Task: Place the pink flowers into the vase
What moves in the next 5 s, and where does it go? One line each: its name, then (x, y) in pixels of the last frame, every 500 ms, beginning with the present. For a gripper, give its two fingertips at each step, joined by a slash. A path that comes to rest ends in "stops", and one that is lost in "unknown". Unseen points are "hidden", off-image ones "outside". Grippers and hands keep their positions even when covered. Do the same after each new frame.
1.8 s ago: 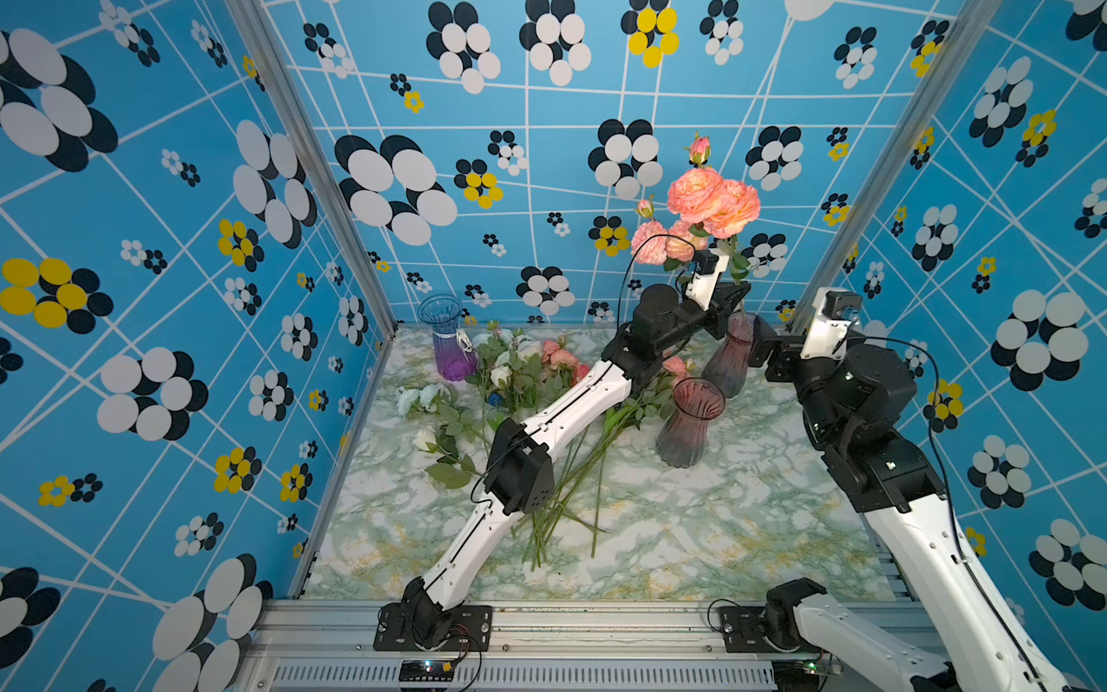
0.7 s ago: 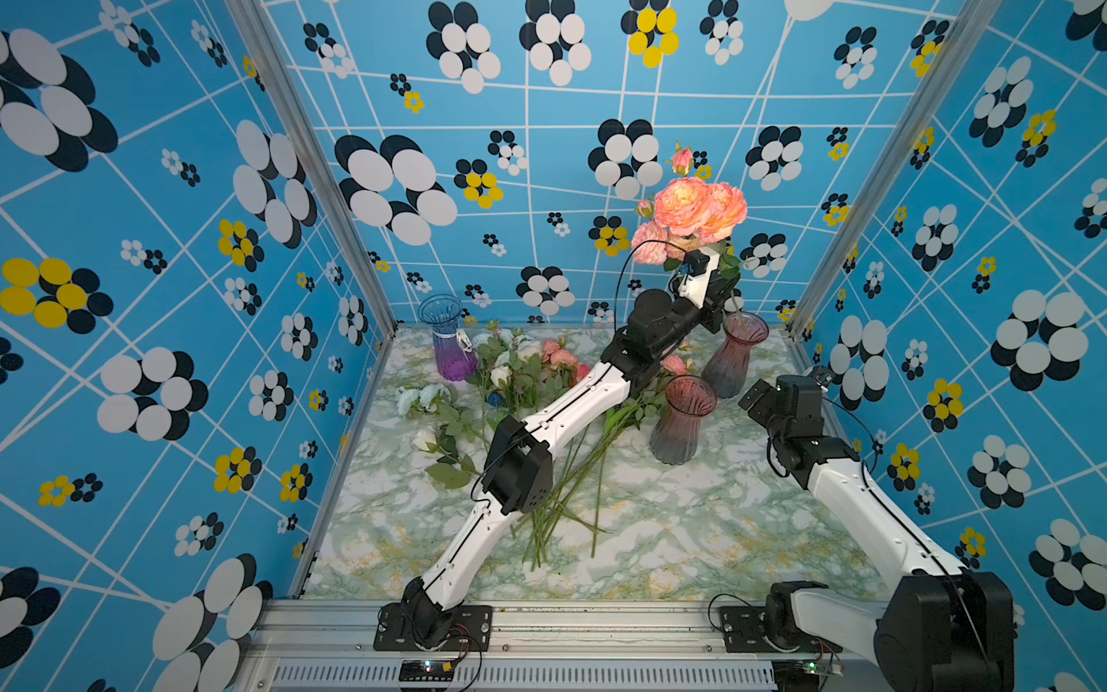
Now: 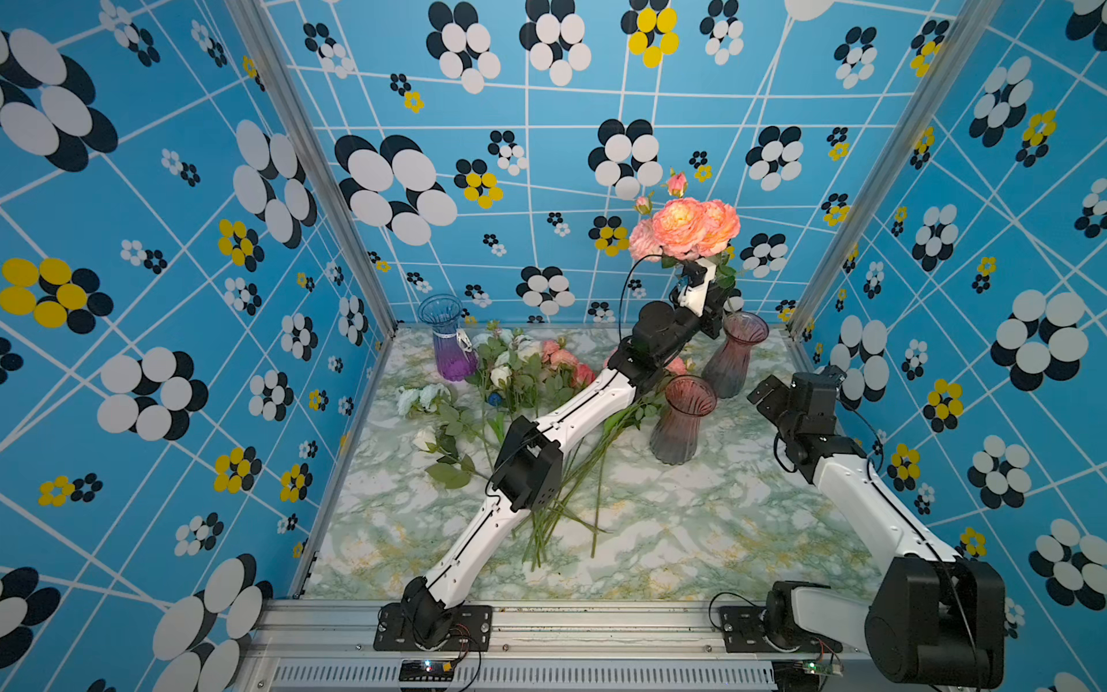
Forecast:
peach-pink peony sprig: (701, 254) (707, 263) (711, 273) (713, 282) (718, 284) (725, 289) (732, 295) stops
robot's left gripper: (731, 279)/(734, 281) (733, 288)/(735, 290) (734, 298)/(737, 300) (731, 296)/(739, 301) (729, 299)/(740, 306) (727, 305)/(743, 315) (723, 310)/(749, 330) (708, 304)/(744, 337) (663, 302)/(700, 335) (574, 347)/(613, 361) (559, 402)/(583, 403)
robot's right gripper: (762, 384)/(797, 413) (758, 381)/(792, 409) (754, 383)/(787, 411) (751, 382)/(784, 410) (748, 382)/(782, 409) (746, 386)/(778, 413) (744, 387)/(776, 415) (746, 384)/(777, 412) (748, 381)/(780, 407) (733, 385)/(770, 405) (732, 381)/(773, 398)

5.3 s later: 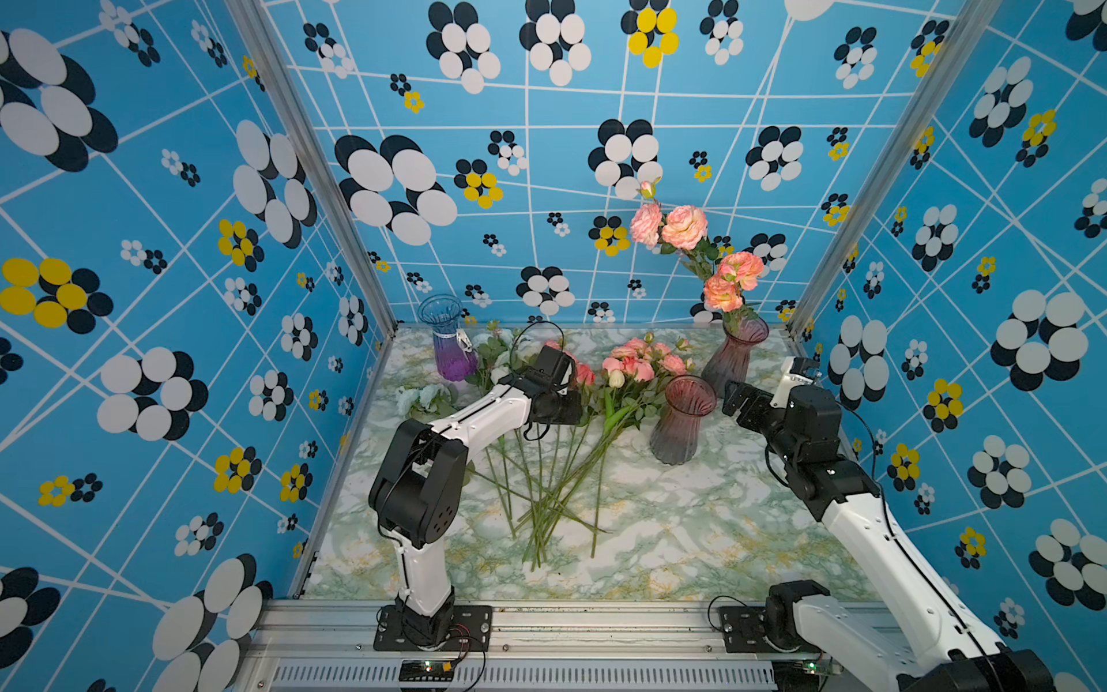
single pink rose: (569, 419) (569, 419) (570, 419) (574, 398) (583, 365) (598, 340) (624, 343) (632, 343) (646, 325) (596, 330) (579, 313)
robot's left gripper: (563, 413)/(582, 414) (565, 428)/(579, 428) (571, 431)/(576, 431) (576, 415)/(578, 415) (581, 369)/(583, 369) (598, 359)/(600, 360) (625, 369)/(627, 370) (632, 373)/(634, 375) (605, 361)/(638, 382) (560, 340)/(600, 356) (556, 344)/(595, 357)
robot's right gripper: (728, 383)/(769, 398) (728, 383)/(769, 398) (728, 383)/(769, 398) (728, 382)/(770, 397) (728, 366)/(770, 379) (673, 334)/(714, 336) (623, 346)/(654, 342) (631, 340)/(636, 339) (644, 321)/(647, 320) (601, 307)/(603, 305) (581, 285)/(583, 283)

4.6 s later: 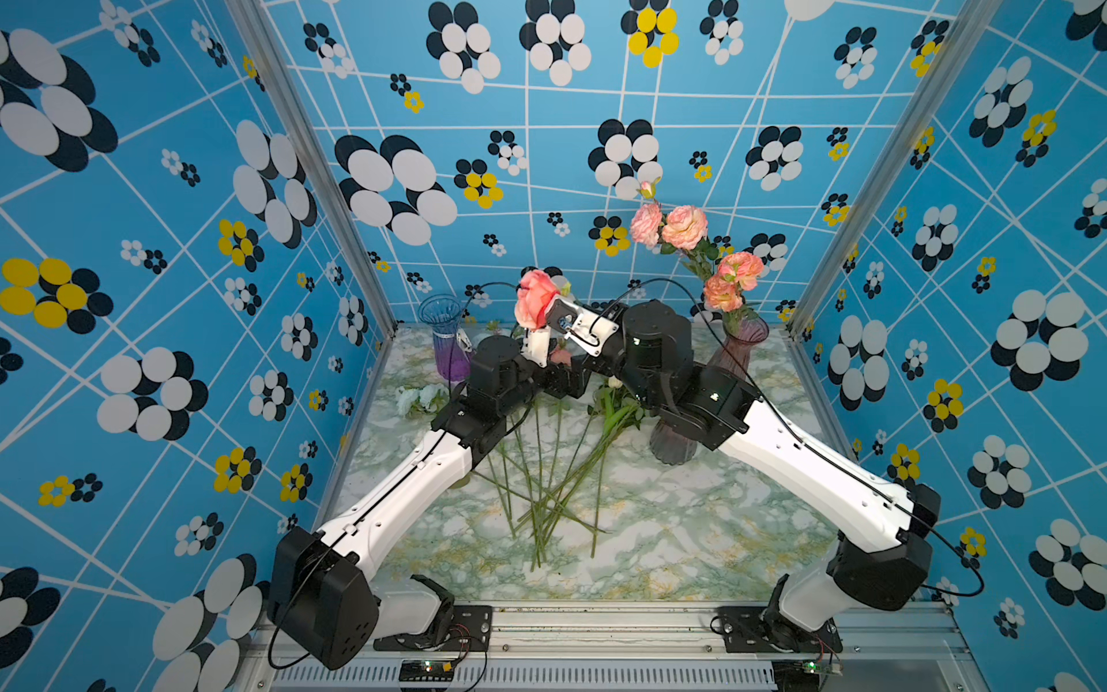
single pink rose: (576, 334) (580, 305) (585, 277) (602, 274) (623, 270) (641, 279) (662, 291) (682, 301) (694, 303) (698, 305) (703, 320)
robot's right gripper: (585, 309)/(587, 306) (589, 279)/(590, 277) (597, 262)/(598, 260) (615, 261)/(616, 258) (634, 258)/(635, 255) (657, 267)/(658, 265) (667, 284)/(669, 282) (695, 294)/(697, 293) (711, 300)/(717, 296) (705, 309)/(730, 292) (714, 316)/(757, 292)

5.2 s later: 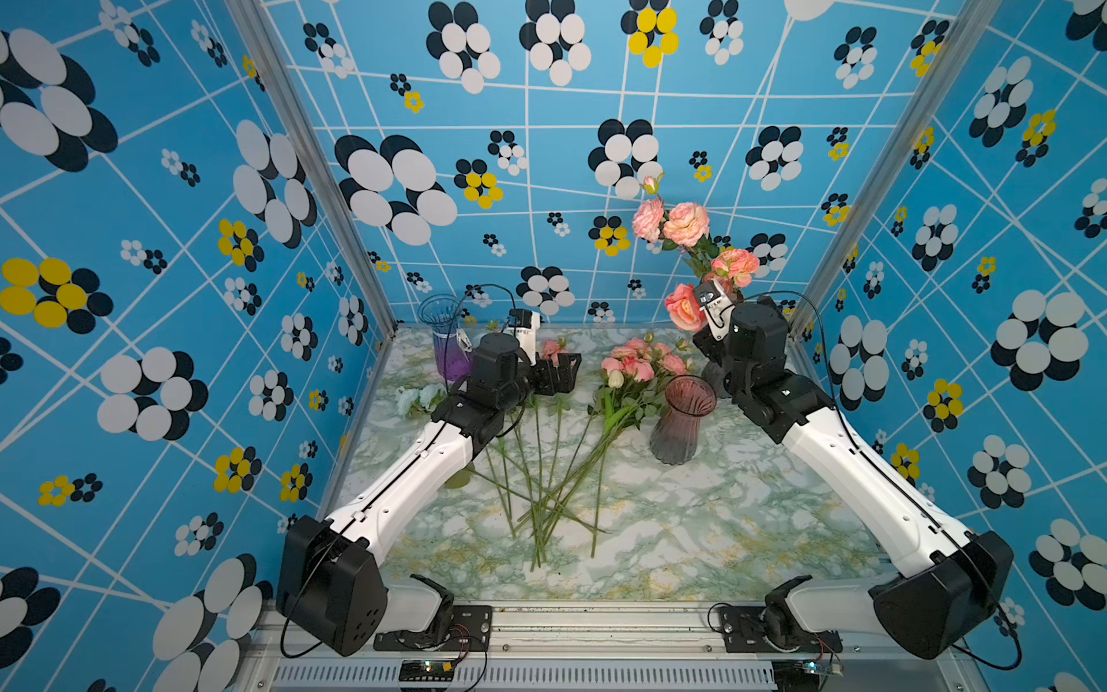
pink two-bloom sprig with bud: (550, 398) (550, 398) (550, 398) (550, 398) (550, 398) (550, 398) (551, 391) (553, 357) (553, 321) (559, 308) (562, 303)
robot's left gripper: (539, 355)/(580, 358) (534, 360)/(575, 361) (530, 374)/(570, 370) (533, 392)/(571, 383) (547, 412)/(577, 404) (552, 429)/(571, 423) (564, 427)/(566, 426) (570, 384)/(572, 384) (568, 369)/(570, 369) (578, 361)/(581, 361) (582, 359)/(584, 359)
robot's right gripper: (714, 323)/(761, 298) (715, 349)/(763, 326) (718, 355)/(771, 335) (689, 373)/(740, 350) (636, 394)/(680, 364) (624, 395)/(667, 364) (617, 395)/(659, 365) (606, 373)/(649, 349) (594, 345)/(639, 329) (574, 344)/(608, 333) (565, 338)/(588, 331)

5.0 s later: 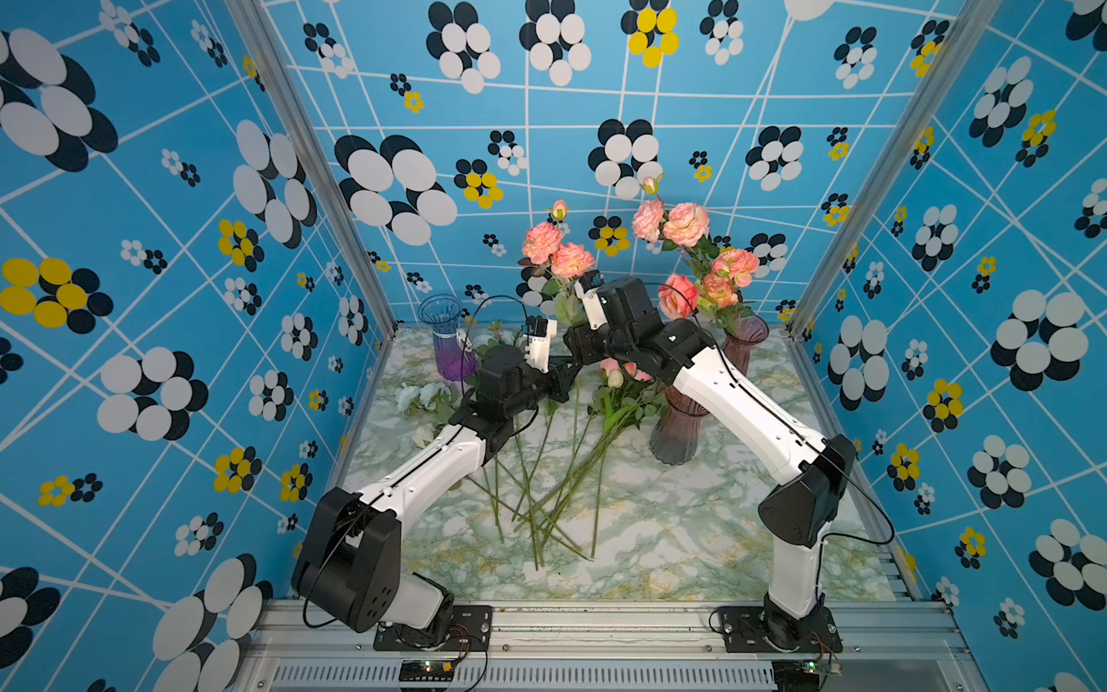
pink two-bloom sprig with bud: (562, 304) (564, 282) (575, 222) (582, 173) (566, 195) (550, 213) (536, 228) stops
robot's left gripper: (582, 360)/(584, 360) (568, 354)/(585, 359) (484, 354)/(527, 351) (404, 358)/(444, 333) (407, 357)/(441, 328) (430, 331)/(456, 309) (455, 310)/(481, 306) (472, 291)/(501, 306) (482, 291)/(506, 306) (484, 272)/(506, 286) (495, 273)/(505, 280)
robot's right gripper: (565, 338)/(589, 331) (568, 324)/(571, 323) (561, 260)/(564, 259) (548, 198)/(551, 198) (534, 207)/(537, 207) (511, 231)/(513, 231) (507, 242)/(510, 242) stops

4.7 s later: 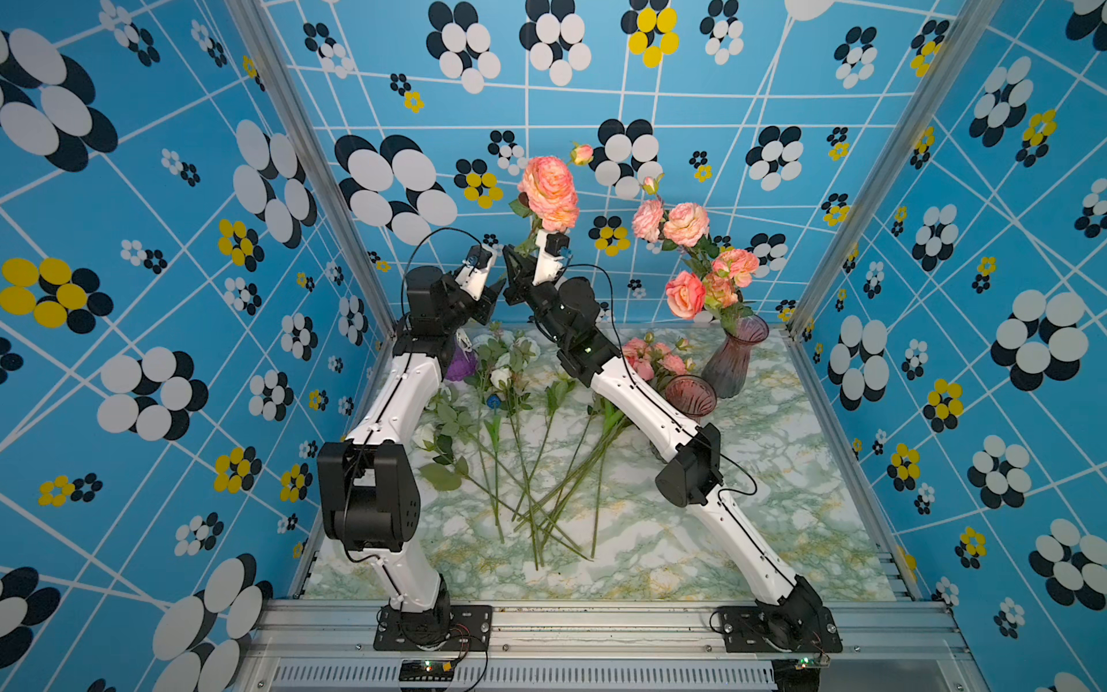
pink two-bloom sprig with bud: (536, 227) (535, 227) (535, 227) (533, 228) (529, 223) (526, 221) (536, 245) (544, 276) (551, 309) stops
blue and purple glass vase: (457, 343) (463, 349) (470, 356) (445, 375) (443, 379) (443, 379) (442, 378) (439, 375) stops
robot's left gripper: (487, 268)/(505, 280) (507, 279)/(508, 280) (505, 281)/(507, 282) (503, 284)/(505, 285) (502, 288)/(505, 290) (498, 290)/(518, 298) (470, 302)/(511, 311) (429, 325)/(473, 321) (444, 383)/(476, 378) (452, 394)/(475, 395) (456, 376)/(475, 380)
robot's right gripper: (505, 247)/(508, 247) (506, 245)/(509, 245) (505, 247)/(508, 247) (502, 251)/(504, 250) (500, 255)/(503, 255) (518, 245)/(521, 244) (546, 288)/(549, 286) (558, 313)/(561, 312) (563, 342)/(565, 342) stops

